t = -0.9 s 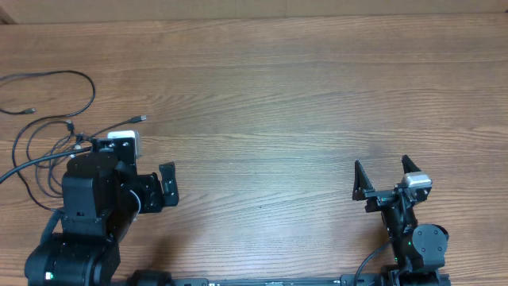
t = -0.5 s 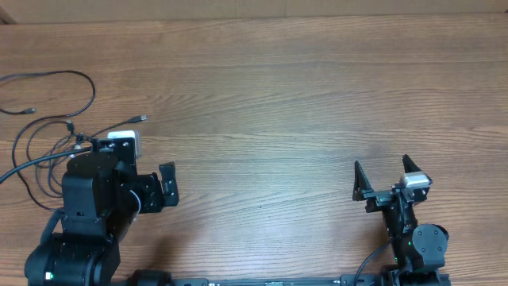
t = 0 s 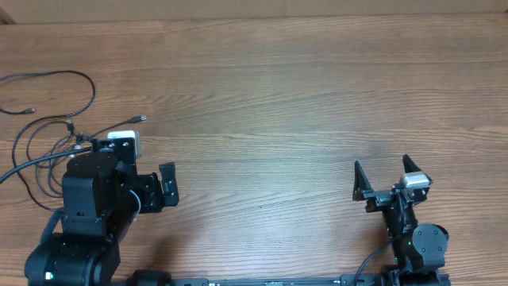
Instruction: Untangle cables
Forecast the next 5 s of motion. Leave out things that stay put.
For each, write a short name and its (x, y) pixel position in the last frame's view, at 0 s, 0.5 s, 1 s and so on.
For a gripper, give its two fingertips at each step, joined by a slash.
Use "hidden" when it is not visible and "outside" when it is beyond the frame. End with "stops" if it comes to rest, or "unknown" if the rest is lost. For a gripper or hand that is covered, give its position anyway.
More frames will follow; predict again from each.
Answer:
robot's left gripper: (123, 169)/(172, 166) (123, 169)/(172, 166) (123, 169)/(172, 166) (123, 171)/(173, 168) (135, 190)/(180, 186) (136, 157)/(181, 157) (132, 155)/(179, 158) (148, 158)/(192, 167) (149, 165)/(192, 171) stops

